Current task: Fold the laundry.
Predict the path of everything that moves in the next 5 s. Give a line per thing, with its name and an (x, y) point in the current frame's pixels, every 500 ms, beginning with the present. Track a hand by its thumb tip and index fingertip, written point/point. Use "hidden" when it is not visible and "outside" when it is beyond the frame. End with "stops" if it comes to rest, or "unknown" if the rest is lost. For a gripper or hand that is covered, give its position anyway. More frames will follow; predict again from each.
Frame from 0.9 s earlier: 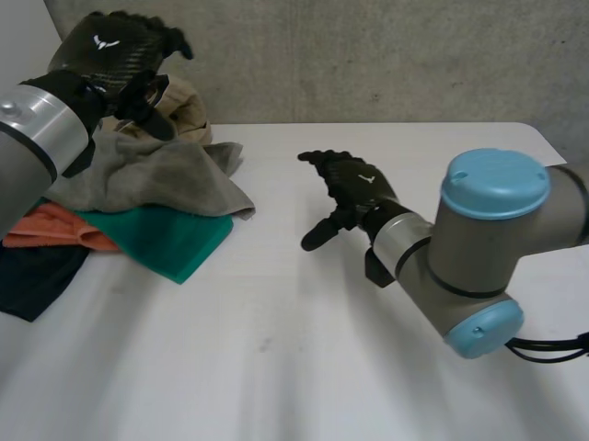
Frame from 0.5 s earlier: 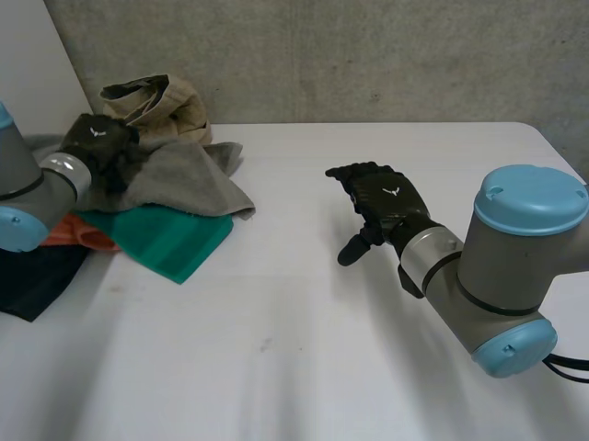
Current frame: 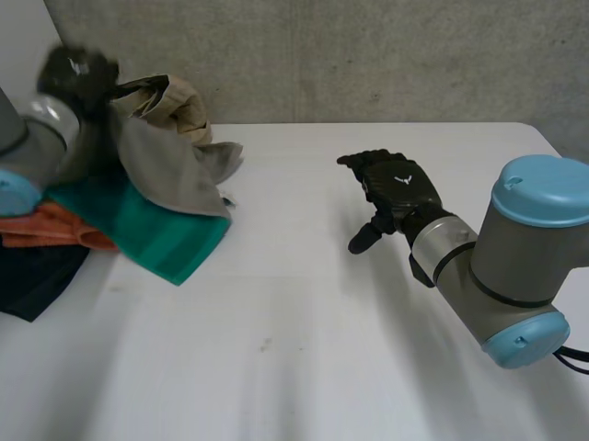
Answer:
grey towel: (143, 161) (198, 213) (252, 265) (301, 266) (333, 213) (340, 244) (346, 266) (345, 258) (322, 260) (318, 207) (271, 170)
left robot hand: (101, 124)/(114, 103) (154, 185)/(170, 158) (207, 246)/(226, 213) (235, 247)/(252, 211) (225, 190)/(238, 153) (224, 258)/(246, 217) (226, 305)/(253, 264) (231, 273)/(254, 245) (216, 253)/(233, 228) (200, 114)/(210, 90) (177, 112)/(185, 85)
right robot hand: (353, 248)/(339, 161) (362, 285)/(346, 207) (370, 322)/(353, 253) (399, 276)/(380, 218) (448, 159)/(426, 111) (445, 258)/(418, 197) (443, 334)/(413, 266) (445, 315)/(417, 260) (448, 286)/(424, 246) (497, 118)/(485, 85) (526, 103)/(516, 55)

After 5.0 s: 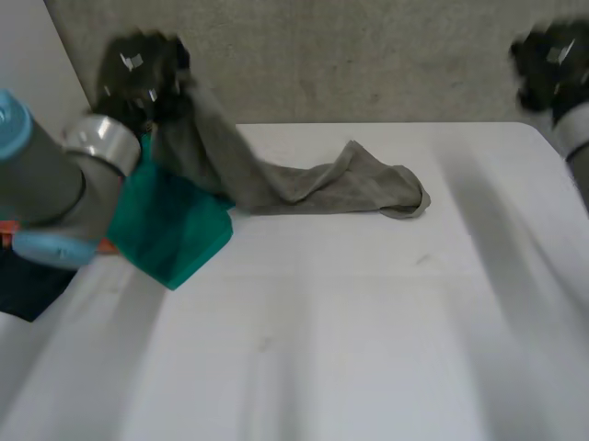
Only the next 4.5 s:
grey towel: (271, 170) (260, 178) (271, 141) (288, 93) (320, 161) (347, 250) (337, 168) (325, 101) (347, 216) (368, 266)
left robot hand: (177, 112)/(185, 85) (214, 95)/(224, 49) (189, 72)/(194, 31) (149, 48)/(148, 19) (173, 129)/(173, 107) (211, 219)/(218, 200) (211, 220)/(217, 201) outside (192, 250)/(206, 226) (177, 334)/(195, 306)
right robot hand: (526, 103)/(516, 55) (405, 199)/(367, 139) (409, 160)/(380, 111) (444, 86)/(432, 55) (456, 160)/(439, 115) (466, 259)/(445, 211) (486, 253)/(474, 232) outside (516, 242)/(497, 208) (584, 299)/(560, 266)

